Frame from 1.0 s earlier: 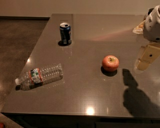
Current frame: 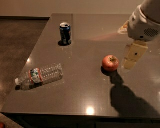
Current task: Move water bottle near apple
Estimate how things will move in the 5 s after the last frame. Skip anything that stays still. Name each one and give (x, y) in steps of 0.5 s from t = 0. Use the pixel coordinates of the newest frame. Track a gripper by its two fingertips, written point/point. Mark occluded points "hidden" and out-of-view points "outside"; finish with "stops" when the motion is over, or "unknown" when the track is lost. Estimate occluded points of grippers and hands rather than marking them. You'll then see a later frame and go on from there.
clear plastic water bottle: (41, 76) (41, 76) (41, 76) (41, 76) (41, 76) (41, 76) (41, 76) (41, 75) (46, 71) (55, 65) (64, 59)
robot gripper: (125, 71)/(119, 32) (108, 73)/(100, 34) (90, 76)/(80, 39) (74, 80)/(63, 44) (61, 86)/(51, 49) (55, 89)/(47, 53) (51, 89)/(46, 61) (52, 84)/(49, 67) (56, 78)/(54, 65) (65, 72)/(63, 60) (73, 66)/(72, 55)

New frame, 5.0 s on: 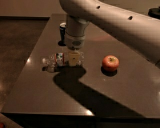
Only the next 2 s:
clear plastic water bottle: (64, 59) (72, 58) (77, 58) (78, 58) (78, 59)
robot gripper: (73, 66)/(72, 55) (79, 65)/(79, 53) (84, 65)/(84, 53) (86, 66)/(85, 53) (86, 67)/(84, 51)

